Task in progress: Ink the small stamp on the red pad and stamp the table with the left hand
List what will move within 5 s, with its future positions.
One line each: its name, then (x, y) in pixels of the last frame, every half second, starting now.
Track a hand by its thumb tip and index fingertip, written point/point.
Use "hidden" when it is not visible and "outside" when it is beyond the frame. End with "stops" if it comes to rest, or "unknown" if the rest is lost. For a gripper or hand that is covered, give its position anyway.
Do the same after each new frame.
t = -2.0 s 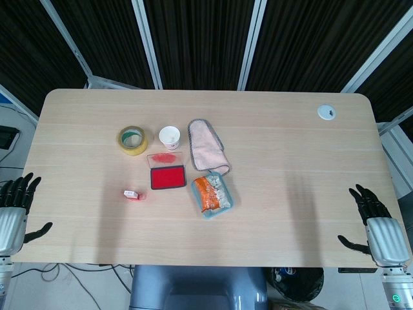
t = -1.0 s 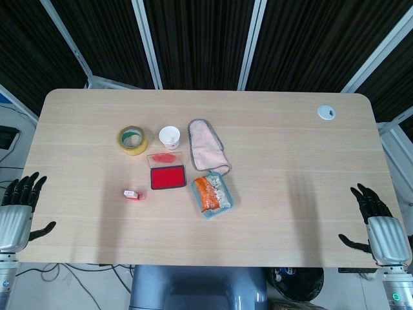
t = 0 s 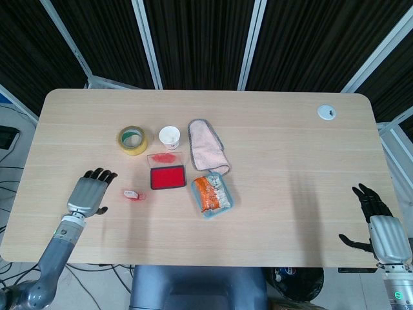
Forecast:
small white stamp: (131, 194) (131, 194) (131, 194) (131, 194) (131, 195) (132, 196) (132, 192) (139, 188) (156, 183) (157, 178) (157, 179)
left robot hand: (107, 208)/(117, 174) (121, 203)/(130, 180) (126, 203)/(133, 183) (130, 202)/(137, 185) (131, 201)/(137, 186) (131, 200)/(137, 187) (133, 196)/(136, 187) (140, 192)/(142, 181) (156, 186)/(158, 178) (157, 181)/(159, 172) (159, 181)/(160, 173)

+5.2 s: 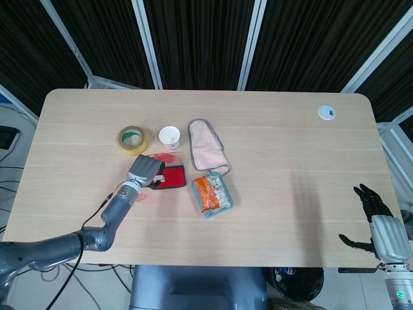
small white stamp: (157, 179) (157, 179) (157, 179) (157, 177) (156, 177) (155, 178) (155, 177) (149, 179) (138, 186) (134, 192) (135, 196)
left robot hand: (159, 181)/(161, 174) (159, 182)/(161, 174) (159, 181)/(161, 174) (159, 180)/(160, 173) (158, 180)/(159, 172) (156, 181)/(158, 173) (156, 180)/(158, 172) (150, 182)/(151, 173) (139, 189)/(140, 181) (135, 195)/(135, 188) (136, 198)/(137, 191)

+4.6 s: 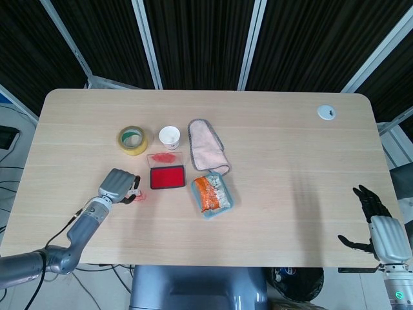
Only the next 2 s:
left robot hand: (135, 196)/(136, 189) (136, 199)/(137, 192) (134, 197)/(137, 190) (131, 201)/(138, 183) (124, 200)/(133, 173)

